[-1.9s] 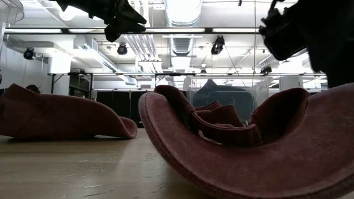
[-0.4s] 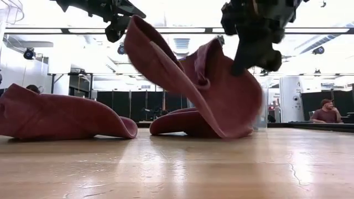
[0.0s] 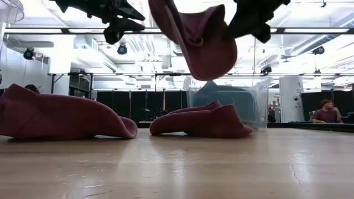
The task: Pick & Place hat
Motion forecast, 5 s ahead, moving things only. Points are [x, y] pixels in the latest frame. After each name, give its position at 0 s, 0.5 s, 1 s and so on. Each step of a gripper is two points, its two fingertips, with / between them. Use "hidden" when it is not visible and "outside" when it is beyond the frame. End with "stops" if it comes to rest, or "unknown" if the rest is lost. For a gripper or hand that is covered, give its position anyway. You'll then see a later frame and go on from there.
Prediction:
maroon cap: [197, 33] [198, 18] [191, 10] [184, 10] [178, 10] [175, 10] hidden hidden hidden hidden hidden
robot's left gripper: [143, 23]/[143, 15] [148, 14]/[147, 7] [151, 6]/[151, 1] [156, 1]/outside [155, 5]/[156, 1] [153, 5]/[153, 4] outside outside outside outside outside
robot's right gripper: [224, 39]/[224, 40] [218, 17]/[219, 17] [212, 2]/[212, 3] [202, 4]/[202, 4] [199, 1]/[199, 2] [197, 1]/[197, 1] outside outside outside outside outside

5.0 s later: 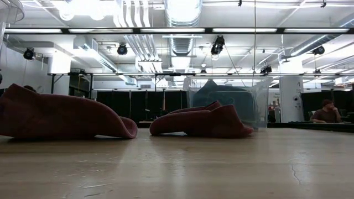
maroon cap: hidden hidden hidden hidden [184, 22] [166, 40] [161, 44] [159, 41] [157, 39] [119, 17] [83, 8]
robot's left gripper: outside outside outside outside outside outside [159, 12]/[160, 12] [158, 13]/[158, 13] [158, 11]/[158, 11] outside outside
robot's right gripper: outside outside outside outside [212, 21]/[212, 21] [199, 41]/[199, 41] [197, 37]/[197, 37] [197, 36]/[197, 36] [196, 35]/[196, 36] [198, 34]/[199, 42] [200, 39]/[201, 49]

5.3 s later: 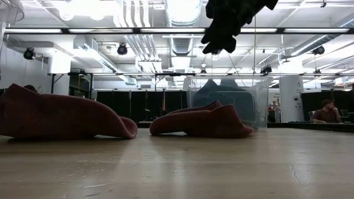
clear plastic bin: [4, 33] [5, 33] [5, 35] [7, 41] [9, 51] [10, 55] stops
robot's left gripper: outside outside outside outside outside outside outside outside outside [75, 4]/outside [68, 9]/outside
robot's right gripper: [202, 43]/[203, 52] [202, 45]/[204, 54] [202, 45]/[203, 54] [202, 45]/[203, 54] [202, 45]/[203, 54] [202, 45]/[203, 54] [203, 40]/[202, 49] [200, 24]/[195, 35] [188, 31]/[183, 41] [142, 60]/[142, 68] [124, 97]/[126, 99]

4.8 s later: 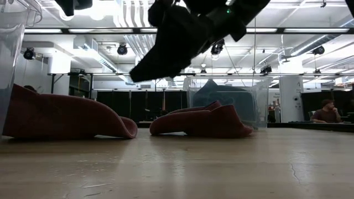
maroon cap: [60, 116] [60, 116] [60, 116] [67, 117] [75, 118] [78, 118] [78, 119] [80, 118] [83, 110] [91, 80] [88, 51]
robot's left gripper: [68, 8]/outside [67, 9]/outside [66, 9]/outside [67, 9]/outside [67, 10]/outside [67, 10]/outside [66, 10]/outside [66, 10]/outside [62, 26]/[53, 15] [92, 3]/outside outside
robot's right gripper: [132, 76]/[133, 80] [111, 112]/[115, 112] [110, 111]/[113, 112] [112, 111]/[113, 111] [115, 116]/[116, 116] [112, 112]/[118, 112] [108, 115]/[115, 115] [106, 122]/[113, 119] [123, 115]/[124, 115] [135, 78]/[135, 78] [137, 44]/[137, 44]

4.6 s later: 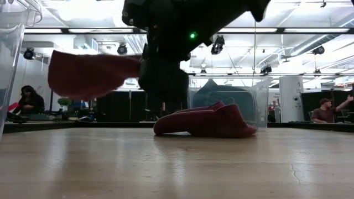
maroon cap: [93, 74] [87, 46] [80, 24] [73, 17] [44, 5] hidden hidden hidden hidden [10, 58] [9, 66]
clear plastic bin: [10, 55] [10, 55] [10, 55] [10, 55] [10, 55] [10, 55] [10, 55] [10, 55] [15, 65] [18, 71] [18, 71]
robot's right gripper: [138, 71]/[138, 71] [136, 41]/[136, 40] [129, 19]/[129, 18] [125, 12]/[125, 11] [140, 22]/[141, 12] [182, 42]/[185, 36] [186, 28]/[190, 26] [185, 32]/[188, 29] [185, 32]/[188, 29] [183, 32]/[186, 30] [181, 48]/[181, 49]

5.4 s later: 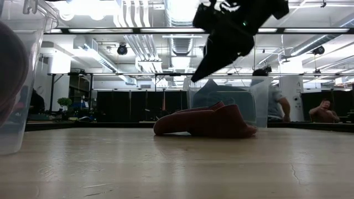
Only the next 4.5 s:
maroon cap: [208, 122] [208, 122] [208, 122] [236, 120] [249, 116] [250, 119] [252, 122] stops
robot's left gripper: outside outside outside outside outside [135, 12]/outside [159, 72]/[162, 64] [178, 97]/[183, 89] [189, 101]/[194, 93] [191, 113]/[196, 106]
robot's right gripper: [192, 80]/[192, 80] [198, 112]/[196, 110] [188, 125]/[187, 123] [226, 125]/[225, 125] [240, 102]/[231, 98] [249, 88]/[232, 84] [276, 89]/[249, 85] [301, 92]/[269, 88] [317, 106]/[283, 99] [316, 106]/[282, 99]

